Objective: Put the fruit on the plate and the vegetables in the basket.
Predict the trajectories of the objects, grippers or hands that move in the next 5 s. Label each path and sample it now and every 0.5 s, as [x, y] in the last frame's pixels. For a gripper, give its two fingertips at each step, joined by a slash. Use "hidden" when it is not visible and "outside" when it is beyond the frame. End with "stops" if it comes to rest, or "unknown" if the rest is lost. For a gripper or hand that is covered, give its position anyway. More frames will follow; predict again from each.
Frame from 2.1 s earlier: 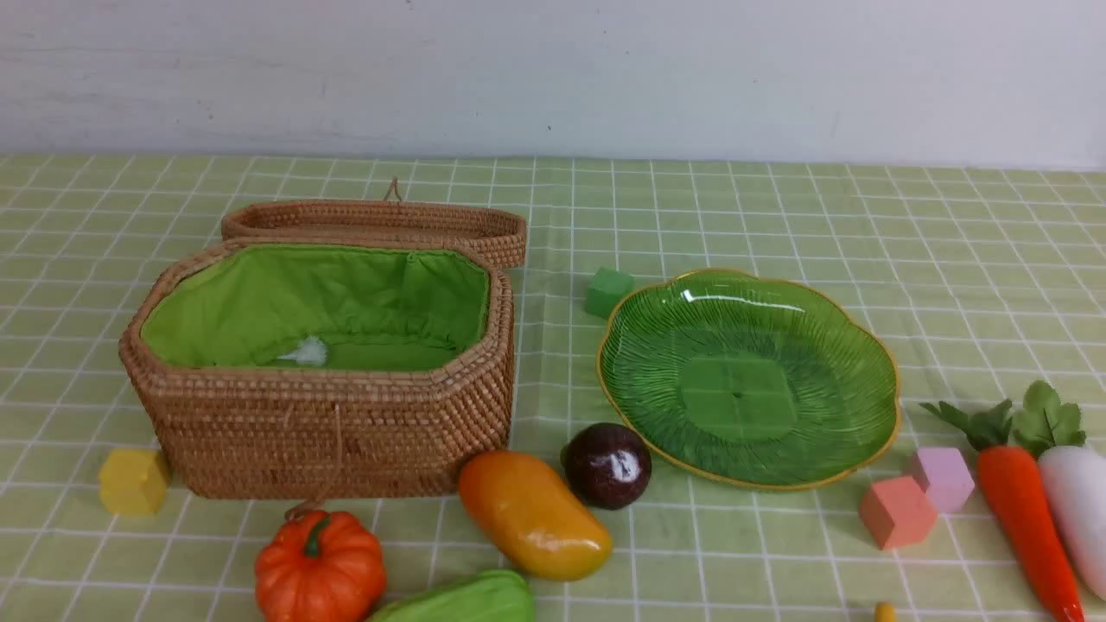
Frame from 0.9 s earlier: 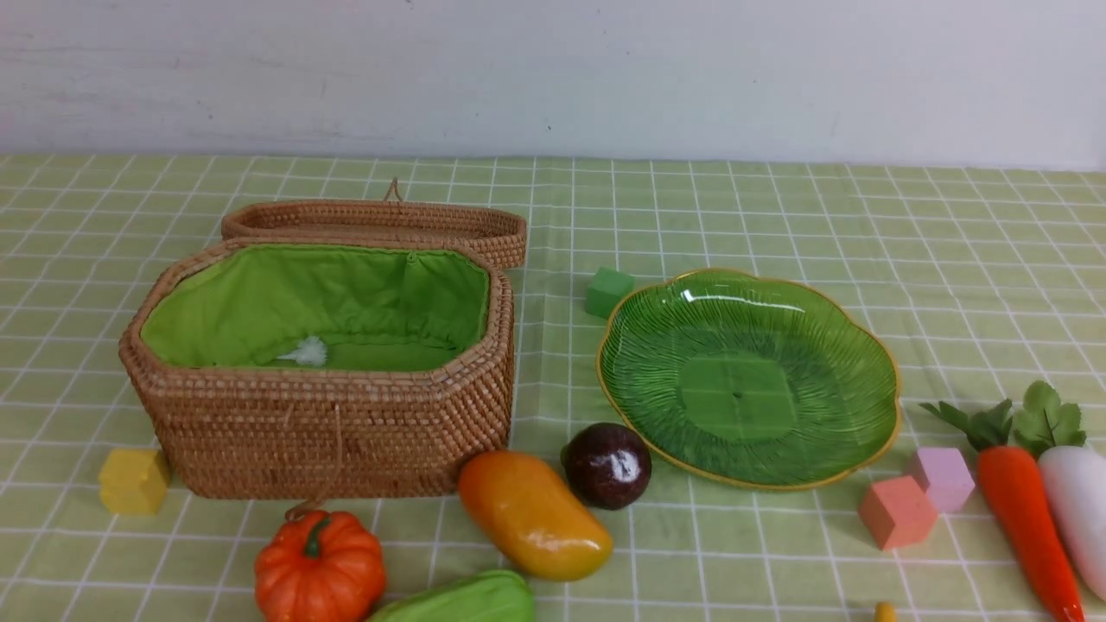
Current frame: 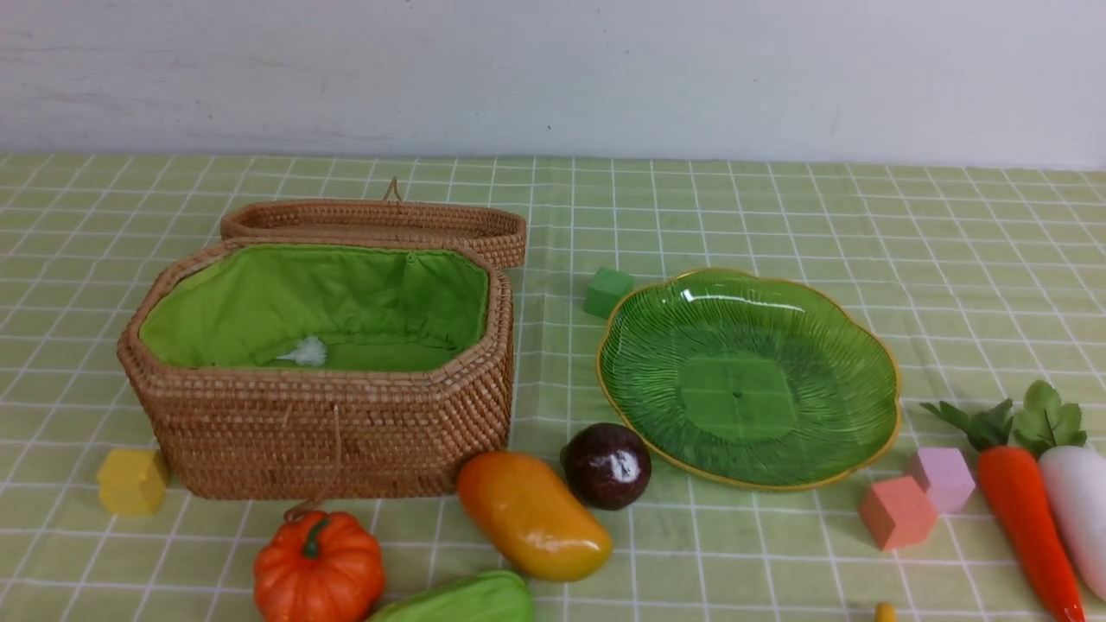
orange pumpkin: [320, 568] [320, 568] [320, 568] [320, 568] [320, 568] [320, 568] [316, 559] [269, 391] [240, 245] [281, 318] [302, 358]
robot's left gripper: outside outside outside [24, 488]/[74, 469] [196, 535]/[264, 525] [269, 521]/[347, 539] [318, 537]/[325, 539] [219, 330]/[224, 331] [215, 255]/[228, 256] [277, 274]/[382, 296] [385, 552]/[456, 616]

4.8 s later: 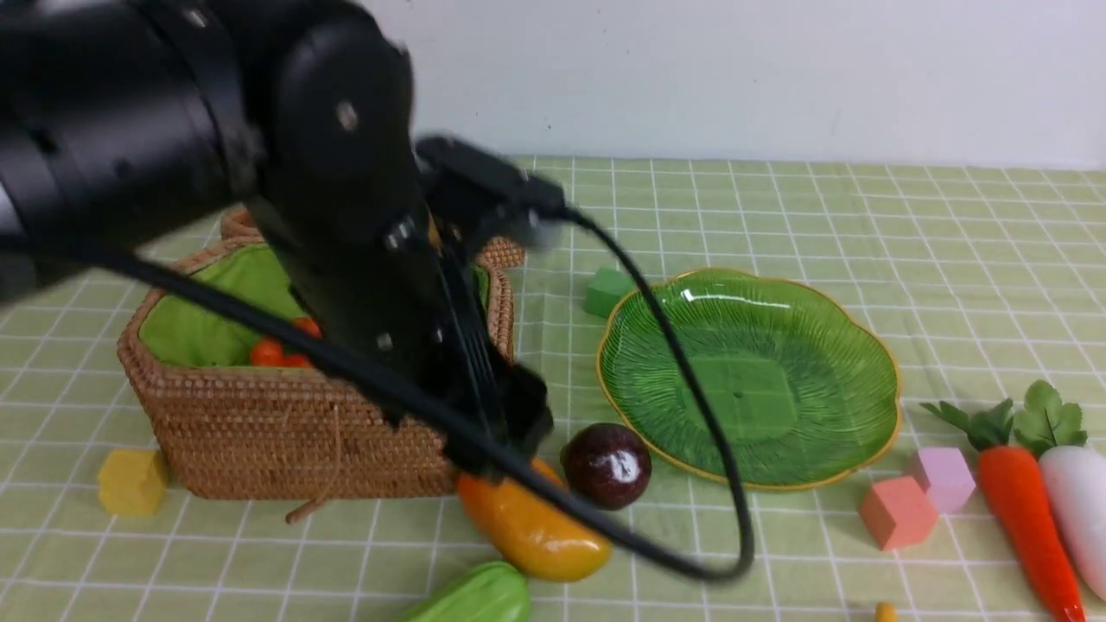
green cucumber: [461, 613] [460, 615] [427, 529] [355, 299] [373, 321] hidden [394, 366] [394, 366] hidden hidden hidden
orange mango: [534, 515] [534, 515] [534, 515] [534, 515] [534, 515] [534, 515] [534, 515] [531, 520] [519, 544] [506, 569] [519, 538]
robot's left gripper: [408, 398]/[497, 452] [410, 611]/outside [385, 602]/outside [303, 253]/[365, 263] [299, 260]/[390, 275] [385, 400]/[475, 374] [502, 538]/[587, 503] [483, 517]/[561, 481] [487, 528]/[563, 502] [448, 603]/[537, 605] [461, 550]/[548, 562]

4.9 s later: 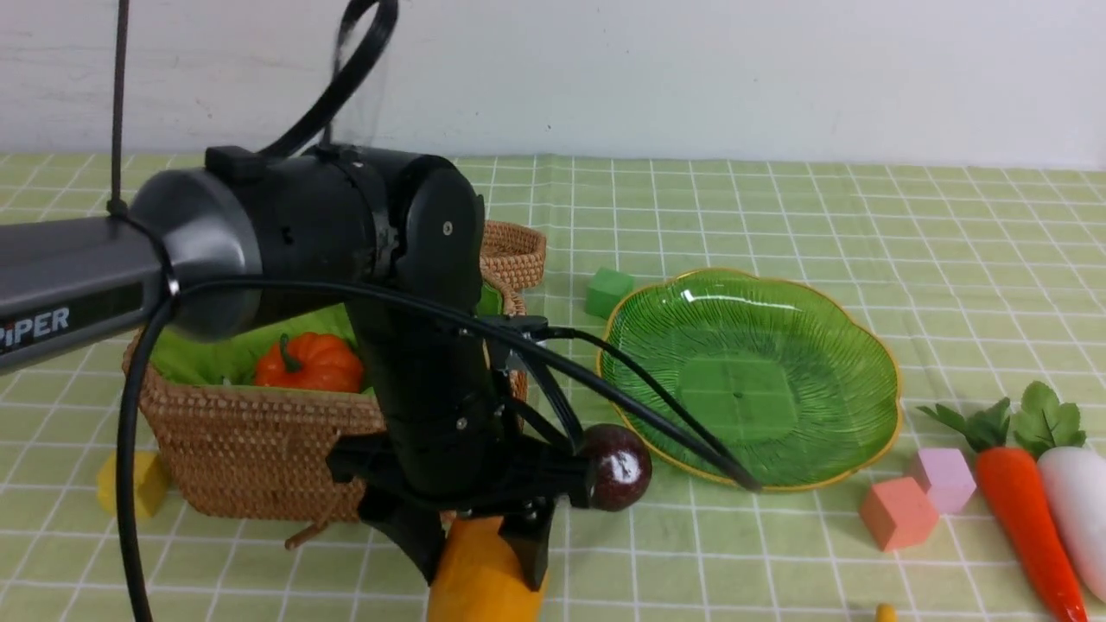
orange pumpkin: [311, 373] [311, 373] [311, 373] hidden [310, 373] [290, 369] [278, 365] stops
green cucumber: hidden hidden [408, 385] [408, 385] [408, 385] [390, 377] [375, 370] stops
orange mango: [487, 572] [607, 445] [705, 342] [695, 360] [751, 344] [793, 365] [808, 391] [815, 408] [814, 406] [812, 404] [805, 403]
dark purple plum: [607, 465] [607, 465] [607, 465] [607, 465] [607, 465] [607, 465] [607, 465] [609, 465] [614, 466] [640, 426] [698, 332]
wicker basket with green lining: [328, 387] [328, 387] [328, 387] [328, 387] [328, 387] [309, 381] [292, 375] stops
wicker basket lid: [391, 245] [391, 245] [391, 245] [391, 245] [389, 245] [370, 242] [354, 238] stops
robot's left gripper: [446, 566]/[533, 576] [562, 296]/[647, 305] [671, 317]/[738, 328] [641, 333]/[711, 348] [598, 292]/[672, 311] [524, 316]/[534, 319] [560, 320]/[570, 323] [540, 434]/[615, 478] [581, 465]/[633, 494] [592, 415]/[645, 444] [660, 336]/[717, 349]

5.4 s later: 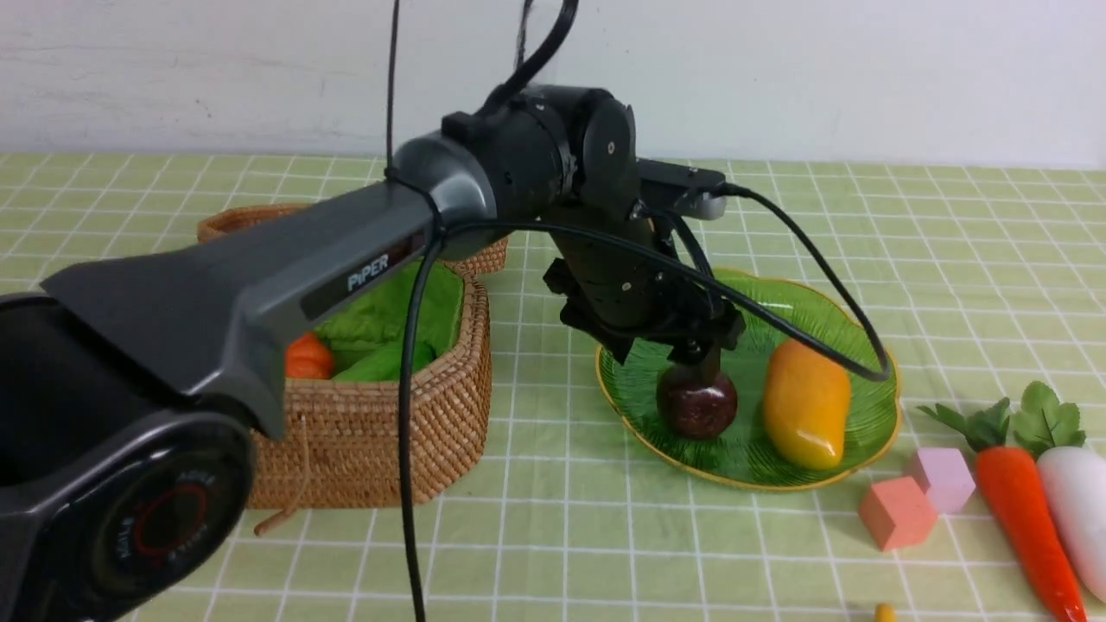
robot's left gripper: [639, 350]/[716, 374] [605, 134]/[663, 149] [104, 481]/[104, 481] outside outside outside outside outside stops

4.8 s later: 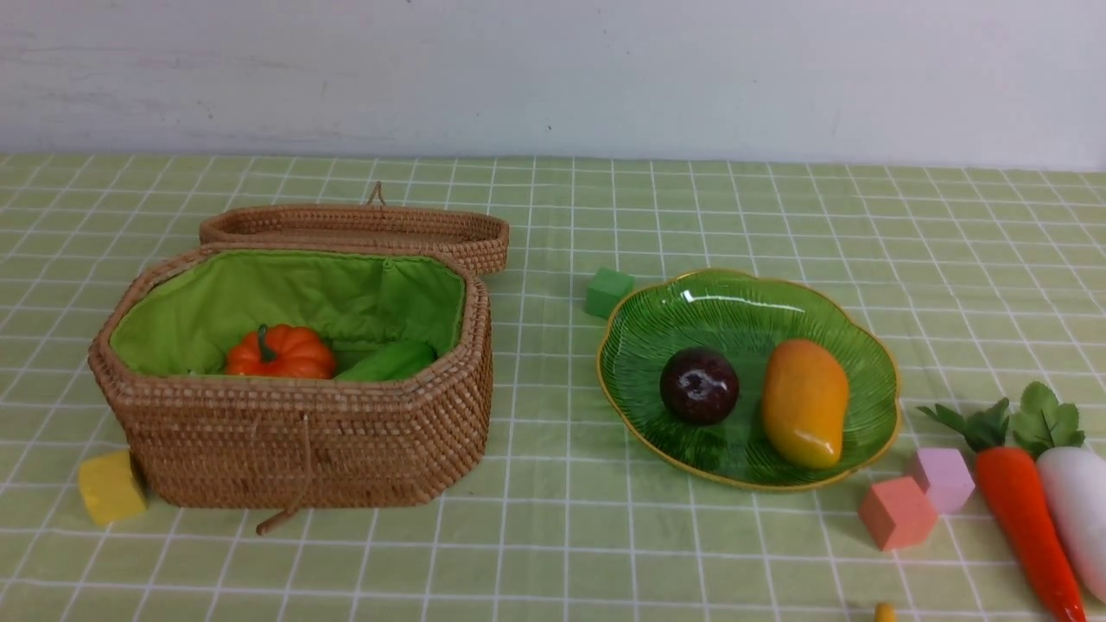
dark purple plum: [698, 385] [698, 385] [698, 385] [698, 385] [698, 385] [698, 385] [698, 385] [700, 385] [708, 383] [724, 382] [728, 382]
yellow banana: [885, 619] [885, 619] [885, 619] hidden hidden [791, 558] [658, 372] [655, 364] [661, 364] [683, 367] [688, 368]
white radish: [1075, 494] [1075, 494] [1075, 494] [1075, 494] [1075, 494] [1075, 494] [1075, 494] [1075, 494] [1075, 494] [1075, 494] [1086, 465]
robot's right gripper: outside outside outside outside/[829, 597] outside outside [634, 283]/[666, 309] [631, 302]/[662, 324] [623, 249]/[692, 282] [961, 324]/[1061, 320] [1067, 510]/outside

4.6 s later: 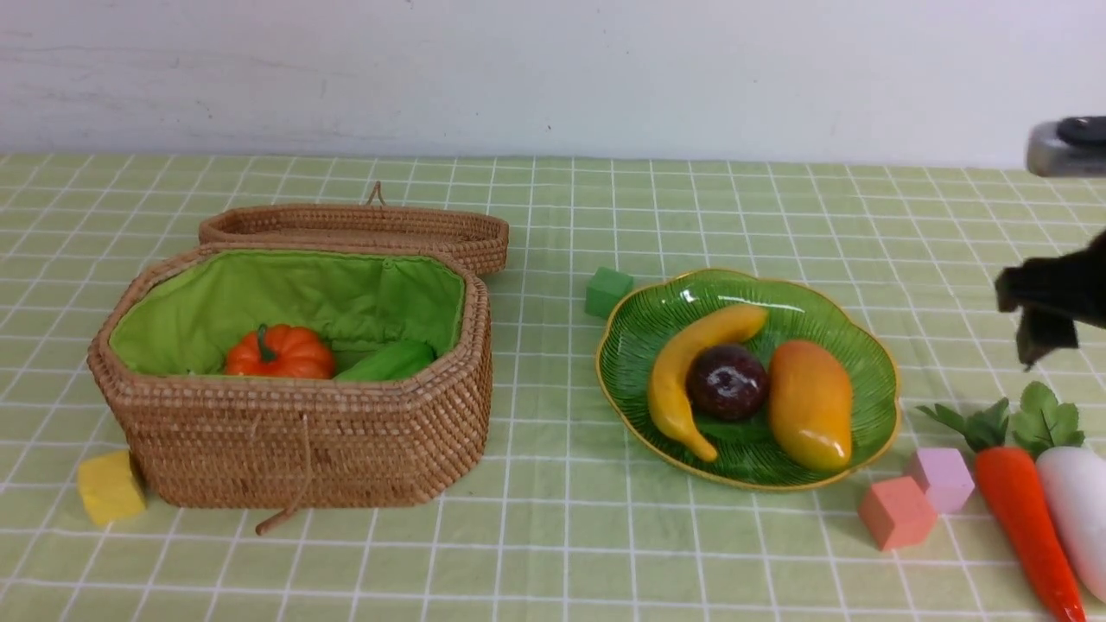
white radish: [1075, 494] [1089, 458] [1095, 396] [872, 79] [412, 171] [336, 273] [331, 342] stops
orange carrot: [1020, 511] [1020, 511] [1024, 511] [1058, 503] [1063, 504] [1058, 503] [1058, 503] [1058, 503] [1061, 503] [771, 250] [485, 86]
robot's right gripper: [1021, 354]/outside [1055, 526]/outside [1103, 473]/outside [776, 91]/[845, 66] [343, 260]/[393, 216] [326, 308]/[390, 252] [618, 160]/[680, 130] [1037, 442]/outside [1013, 524]/[1081, 545] [994, 160]/[1043, 177] [372, 86]/[415, 64]

